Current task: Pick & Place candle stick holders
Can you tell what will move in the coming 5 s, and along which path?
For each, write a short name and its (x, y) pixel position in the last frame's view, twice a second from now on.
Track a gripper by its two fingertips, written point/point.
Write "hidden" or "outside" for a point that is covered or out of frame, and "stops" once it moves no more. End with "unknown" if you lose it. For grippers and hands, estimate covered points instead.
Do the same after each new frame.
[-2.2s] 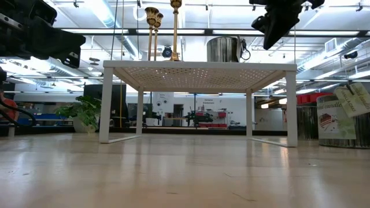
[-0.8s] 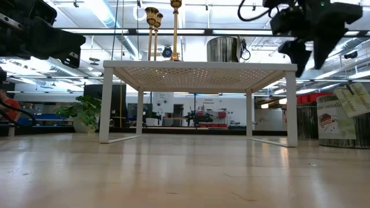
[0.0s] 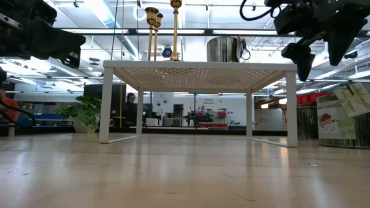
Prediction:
robot's right gripper: (329, 66)/(303, 81) (335, 63)/(304, 79) (329, 56)/(299, 76) (328, 62)/(300, 79) (361, 78)/(324, 92) (367, 93)/(328, 102) (356, 95)/(319, 103) (355, 98)/(318, 105) stops

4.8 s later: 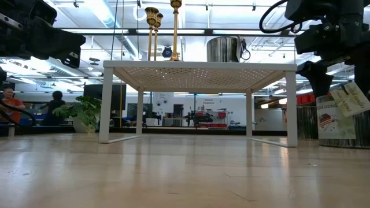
silver ribbed candle jar with label and tag: (345, 121) (347, 113) (345, 101) (338, 79) (317, 60) (279, 56) (257, 59) (245, 58) (240, 61) stops
robot's right gripper: (354, 98)/(320, 105) (356, 90)/(322, 99) (355, 79)/(322, 90) (346, 56)/(319, 71) (315, 38)/(302, 52) (275, 38)/(272, 50) (256, 45)/(251, 53) (245, 45)/(238, 54) (239, 50)/(232, 58) (236, 49)/(230, 58) (235, 45)/(228, 57)

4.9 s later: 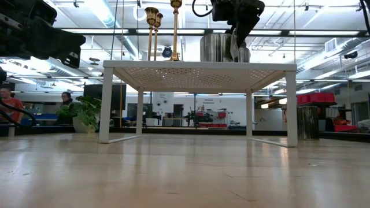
robot's right gripper: (235, 45)/(228, 57) (234, 45)/(228, 57) (233, 43)/(227, 55) (243, 34)/(237, 46) (263, 49)/(258, 55) (283, 75)/(280, 78) (292, 92)/(300, 92) (292, 100)/(304, 100) (293, 110)/(307, 110) (294, 118)/(307, 118) (294, 118)/(306, 118)

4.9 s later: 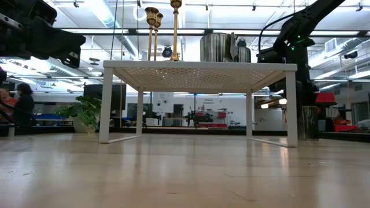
silver ribbed candle jar with tag: (304, 122) (304, 122) (304, 122) (302, 114) (301, 106) (299, 92) (294, 73) (288, 60) (293, 48) (295, 38) (281, 31)
robot's right gripper: (294, 118)/(306, 118) (293, 118)/(305, 118) (293, 118)/(305, 118) (294, 118)/(305, 118) (300, 109)/(309, 110) (293, 87)/(300, 91) (292, 65)/(295, 71) (285, 50)/(284, 59) (299, 37)/(282, 50) (312, 26)/(277, 39) (303, 21)/(271, 35)

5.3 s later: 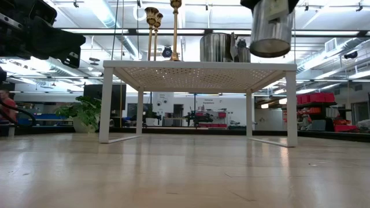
silver ribbed candle jar with tag: (272, 28) (263, 36) (258, 39) (257, 40) (258, 40) (263, 44) (261, 44) (259, 44) (258, 46) stops
robot's right gripper: (286, 14)/(259, 29) (272, 29)/(251, 39) (269, 32)/(248, 40) (267, 33)/(247, 41) (268, 32)/(247, 41) (271, 40)/(250, 48) (268, 39)/(248, 48) (268, 39)/(247, 48) (266, 39)/(245, 48) (266, 32)/(245, 41) (279, 5)/(253, 23)

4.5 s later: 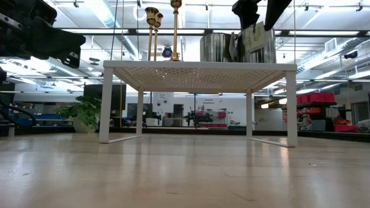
robot's right gripper: (266, 30)/(245, 40) (281, 2)/(254, 22) outside/(262, 16) (284, 18)/(273, 25) (279, 32)/(278, 32) (275, 31)/(275, 31) (269, 36)/(269, 36) (264, 40)/(264, 40) (262, 42)/(262, 42) (272, 36)/(272, 36) (273, 28)/(273, 28)

